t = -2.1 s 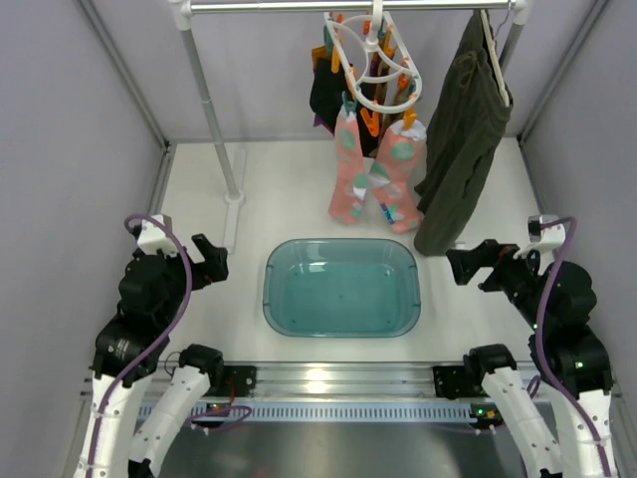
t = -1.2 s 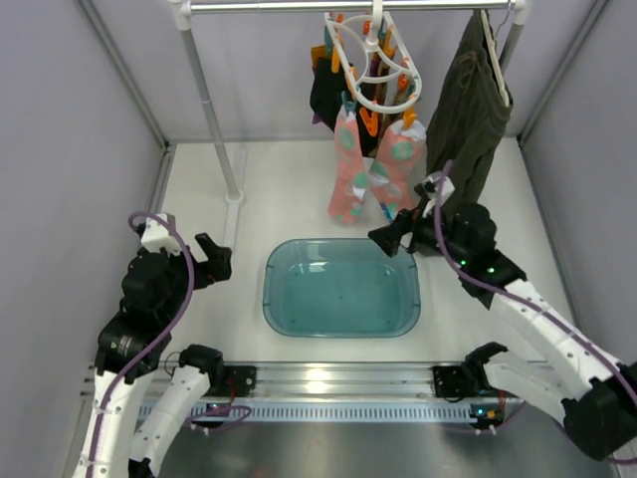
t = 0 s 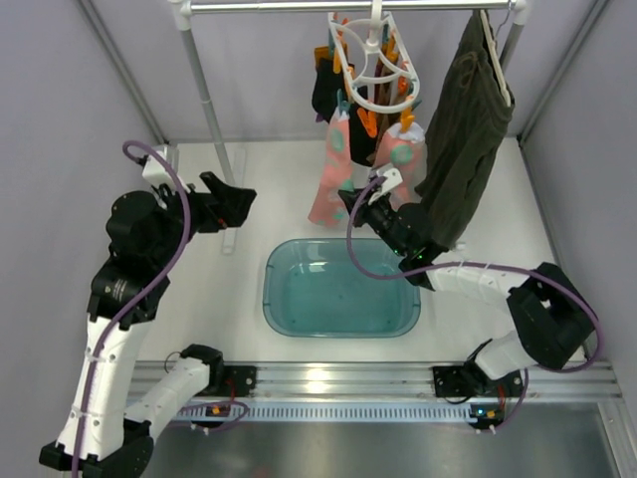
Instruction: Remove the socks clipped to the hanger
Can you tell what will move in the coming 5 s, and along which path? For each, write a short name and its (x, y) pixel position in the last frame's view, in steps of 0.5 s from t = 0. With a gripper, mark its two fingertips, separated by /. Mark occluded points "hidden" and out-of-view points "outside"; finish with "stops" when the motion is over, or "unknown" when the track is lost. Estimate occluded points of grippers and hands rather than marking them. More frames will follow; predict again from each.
pink dotted sock: (333, 171) (344, 191) (352, 199) (350, 195) (348, 202) (353, 216) (363, 251) (344, 291) stops
pink dotted sock with blue lettering: (400, 169) (396, 167) (409, 167) (410, 167) (408, 167) (409, 165) (408, 164) (408, 171) (396, 168) (388, 175) (373, 174)
black sock: (356, 123) (340, 127) (357, 130) (364, 131) (356, 129) (353, 129) (364, 135) (355, 138) (350, 133) (349, 134) (345, 125)
maroon sock with orange cuff: (322, 86) (317, 88) (316, 105) (317, 103) (313, 96) (310, 93) (310, 102) (317, 110) (316, 88) (319, 88) (323, 89)
maroon sock with orange cuff: (383, 85) (378, 85) (364, 85) (364, 85) hidden hidden hidden (367, 85) (377, 85) (380, 85) (387, 88)
robot's left gripper: (221, 195)/(254, 190) (245, 156)/(275, 155) (320, 122)/(353, 127) (346, 116)/(384, 125) (352, 103)/(377, 109) (360, 101)/(369, 103) (336, 113)/(376, 122) (276, 151)/(318, 154) (267, 206)/(300, 218) (276, 229)/(304, 248) (280, 184)/(314, 196)
robot's right gripper: (339, 190)/(340, 189) (351, 205)/(351, 204) (356, 217)/(357, 216) (348, 215)/(349, 215) (347, 216)/(347, 216) (348, 219)/(349, 219) (363, 244)/(363, 244) (340, 290)/(359, 271) (380, 215)/(415, 201) (379, 194)/(403, 181) (363, 190)/(363, 190)

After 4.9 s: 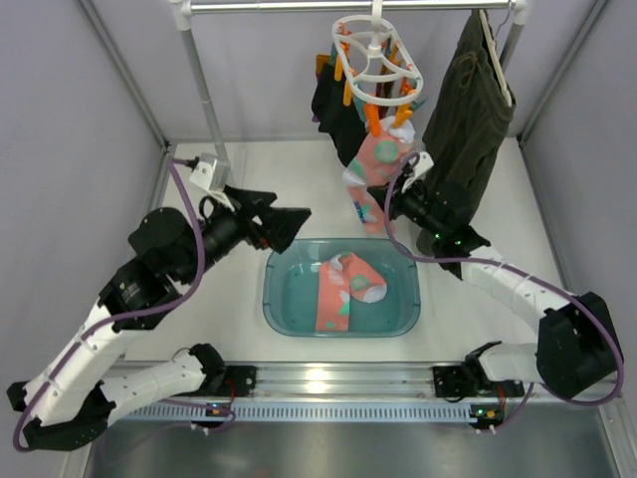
pink dotted sock with blue lettering: (375, 172) (356, 183) hidden (306, 182) (302, 197) (304, 219) (332, 270) (341, 296) stops
black sock: (346, 126) (339, 115) (346, 105) (343, 110) hidden hidden hidden (344, 141) (345, 131) (342, 130) (340, 126)
black sock: (326, 98) (329, 97) (355, 85) (362, 90) hidden hidden hidden (324, 105) (330, 102) (338, 99) (342, 102)
maroon sock with orange cuff: (321, 90) (332, 88) (362, 76) (383, 82) (383, 83) (381, 83) (355, 85) (324, 97) (333, 95) (356, 99) (352, 97)
maroon sock with orange cuff: (386, 88) (396, 95) (409, 101) (420, 124) (420, 123) (419, 119) (400, 110) (376, 110) (385, 106) (406, 113) (404, 113)
robot's left gripper: (278, 195)/(310, 210) (301, 142)/(342, 152) (316, 120)/(367, 135) (315, 118)/(355, 129) (313, 108)/(343, 115) (321, 104)/(330, 106) (301, 120)/(342, 128) (253, 168)/(297, 174) (277, 200)/(315, 214) (298, 152)/(328, 164) (320, 121)/(342, 134)
robot's right gripper: (368, 187)/(369, 187) (340, 205)/(340, 204) (302, 209)/(303, 208) (297, 209)/(298, 209) (294, 214)/(295, 213) (303, 230)/(304, 229) (334, 252)/(334, 251) (326, 293)/(352, 269) (376, 248)/(409, 226) (394, 268)/(421, 238) (387, 277)/(413, 244)

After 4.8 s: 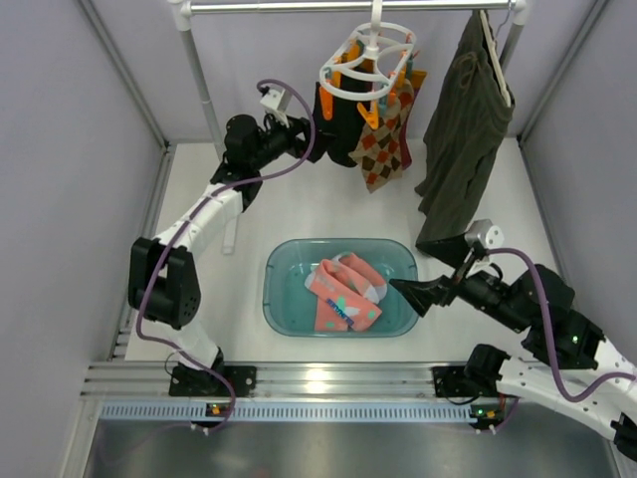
black sock: (340, 126) (338, 125) (367, 142) (387, 149) (398, 149) hidden hidden hidden hidden (353, 225) (345, 275)
black sock: (346, 102) (333, 103) (335, 111) (342, 119) (349, 127) (343, 129) (346, 132) (344, 129) (342, 125) (345, 132) (337, 117)
maroon sock with orange cuff: (358, 98) (339, 95) (334, 111) (332, 124) (332, 131) (321, 133) (325, 135) (324, 136) (324, 131) (324, 136) (326, 124)
maroon sock with orange cuff: (407, 117) (396, 105) (364, 105) (342, 106) (333, 110) (336, 110) (336, 113) (333, 111) (331, 111) (333, 114) (358, 112)
white clip hanger: (369, 64) (371, 63) (377, 66) (379, 64) (379, 59) (379, 59) (379, 58) (376, 55) (372, 53) (378, 59) (382, 64)
robot's left gripper: (311, 124)/(335, 136) (338, 138)/(338, 138) (387, 168)/(387, 168) (422, 172)/(422, 172) (403, 176)/(403, 176) (399, 175)/(399, 175) (403, 175)/(403, 175) (406, 175)/(406, 175) (394, 190)/(394, 190) (358, 206)/(358, 206) (340, 272)/(340, 272)
robot's right gripper: (391, 276)/(416, 243) (384, 272)/(411, 240) (428, 195)/(467, 177) (421, 155)/(468, 139) (369, 139)/(406, 125) (371, 108)/(397, 101) (381, 96)/(405, 91) (393, 85)/(401, 84) (386, 85)/(396, 84) (368, 99)/(400, 93) (356, 140)/(396, 117)

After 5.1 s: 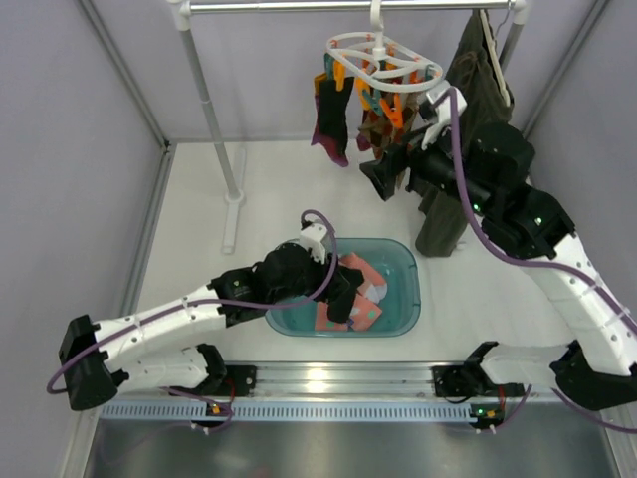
black sock: (342, 293) (312, 307) stops
black sock: (333, 112) (345, 112) (342, 119) (339, 120) (341, 121) (379, 148) (380, 157) (378, 164) (380, 167) (383, 169) (354, 196)
maroon sock with orange cuff: (327, 119) (345, 115) (337, 118) (337, 119) (344, 119) (345, 139) (356, 144) (365, 144) (361, 151) (363, 137) (350, 126)
maroon sock with orange cuff: (366, 112) (398, 112) (368, 107) (358, 107) (372, 105) (363, 119) hidden hidden hidden hidden hidden
white clip hanger: (383, 66) (382, 66) (381, 66) (383, 66) (384, 66) (412, 59) (418, 56) (422, 56) (424, 54) (418, 59) (404, 58)
robot's left gripper: (334, 278)/(348, 285) (311, 232)/(347, 242) (315, 152)/(345, 155) (337, 128)/(357, 130) (347, 123)/(347, 123) (390, 158)/(390, 158) (403, 160)/(403, 160) (392, 164)/(392, 164) (395, 163)/(395, 163) (396, 164)/(396, 164) (362, 193)/(362, 193)
robot's right gripper: (362, 163)/(399, 137) (395, 213)/(431, 188) (409, 238)/(444, 215) (394, 242)/(425, 218) (385, 239)/(415, 216) (418, 195)/(455, 174) (419, 117)/(457, 101) (340, 134)/(369, 118) (360, 112)/(391, 99) (375, 91)/(381, 88) (359, 100)/(374, 93)

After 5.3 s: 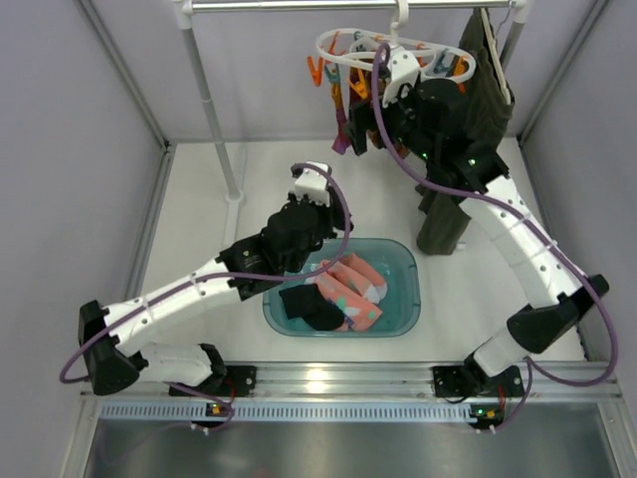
black sock: (333, 214) (320, 259) (312, 297) stops
maroon sock with orange cuff: (340, 117) (346, 116) (356, 113) (338, 123) (336, 129) (362, 148) (380, 163) (386, 168) (382, 187) (358, 245) (333, 290)
maroon sock with orange cuff: (355, 108) (364, 102) (377, 95) (364, 115) (366, 117) (348, 133) (350, 134) (354, 135) (350, 131) (340, 128) (361, 113)
white clip hanger: (394, 58) (398, 62) (398, 64) (399, 65) (403, 66) (407, 63) (411, 60) (415, 56) (411, 59) (401, 63) (399, 64)
robot's left gripper: (333, 202)/(333, 202) (298, 267)/(309, 270) (293, 245)/(331, 253) (316, 154)/(348, 163) (335, 141)/(335, 141) (375, 171)/(375, 171) (394, 189)/(394, 189) (392, 190)/(392, 190) (392, 193)/(392, 193) (357, 227)/(357, 228) (331, 278)/(332, 278)
robot's right gripper: (344, 126)/(381, 105) (373, 200)/(401, 168) (391, 229)/(418, 198) (403, 251)/(429, 220) (401, 244)/(427, 214) (406, 170)/(436, 146) (375, 90)/(408, 75) (349, 119)/(373, 106) (360, 102)/(366, 99) (334, 128)/(367, 110) (367, 200)/(398, 170)

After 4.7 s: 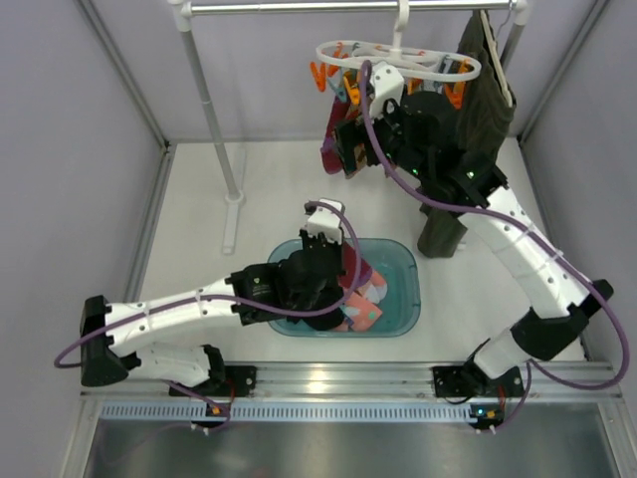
maroon sock with orange cuff: (348, 269) (329, 297) (329, 295) stops
maroon sock with orange cuff: (334, 129) (368, 108) (361, 114) (351, 115) (355, 119) (363, 113) (356, 118) (340, 124) (366, 150) (401, 165) (401, 167)
white clip hanger: (397, 64) (399, 65) (401, 66) (399, 64) (400, 65) (402, 65) (399, 64) (395, 62) (405, 65) (417, 62) (420, 61)
robot's left gripper: (342, 238)/(343, 239) (328, 286)/(334, 289) (322, 279)/(357, 292) (333, 224)/(370, 238) (319, 143)/(350, 151) (338, 127)/(358, 137) (360, 127)/(360, 127) (330, 144)/(330, 144) (365, 195)/(365, 195) (412, 206)/(412, 206) (393, 203)/(393, 203)
robot's right gripper: (333, 145)/(370, 121) (385, 225)/(414, 192) (416, 235)/(449, 206) (439, 232)/(477, 211) (426, 242)/(460, 216) (405, 244)/(436, 215) (392, 242)/(423, 214) (403, 237)/(435, 209) (428, 184)/(469, 163) (401, 163)/(437, 144) (380, 173)/(419, 152)

